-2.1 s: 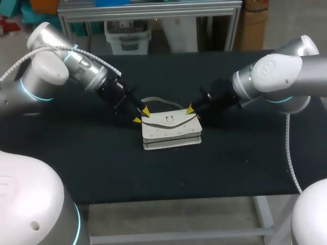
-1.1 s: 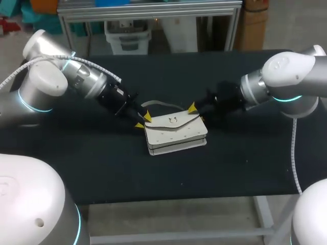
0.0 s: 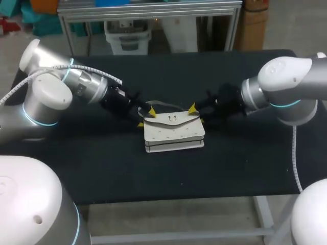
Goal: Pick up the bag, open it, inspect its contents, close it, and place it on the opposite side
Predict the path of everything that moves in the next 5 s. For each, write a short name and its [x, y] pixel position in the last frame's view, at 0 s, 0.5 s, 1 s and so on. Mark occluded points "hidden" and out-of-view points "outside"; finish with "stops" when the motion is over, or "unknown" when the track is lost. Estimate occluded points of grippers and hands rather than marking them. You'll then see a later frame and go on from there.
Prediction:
robot's left gripper: [148, 118] [147, 122] [146, 125] [147, 126] [149, 125] [150, 124] stops
robot's right gripper: [195, 116] [196, 117] [197, 120] [199, 119] [200, 121] [198, 121] stops

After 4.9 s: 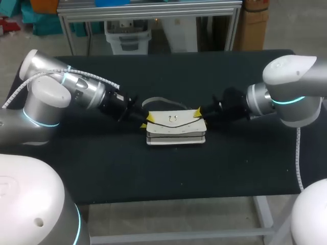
robot's right gripper: [199, 118] [201, 119] [208, 116] [204, 117] [203, 116] [202, 117] [201, 116] [202, 114] [198, 116] stops

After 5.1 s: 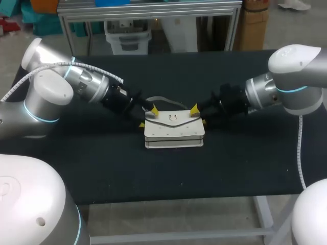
white handbag: [174, 128] [174, 127] [174, 128] [172, 128] [171, 128] [176, 127] [190, 124] [194, 124] [209, 114] [234, 102] [248, 93]
robot's left gripper: [150, 118] [149, 118] [147, 118] [138, 118] [130, 117] [127, 115] [121, 110] [121, 108] [112, 102] [101, 99] [90, 93]
robot's right gripper: [197, 117] [197, 117] [200, 115] [200, 121] [199, 125] [198, 125] [215, 119] [221, 117] [231, 109] [261, 97] [277, 87]

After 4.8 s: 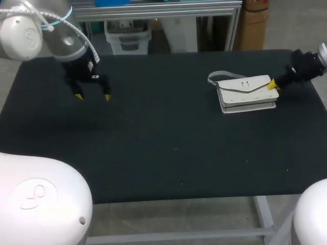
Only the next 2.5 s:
white handbag: [246, 94] [251, 92] [260, 87] [268, 82] [272, 78] [274, 74]
robot's right gripper: [272, 88] [277, 87] [285, 82] [289, 79] [297, 74] [299, 70]

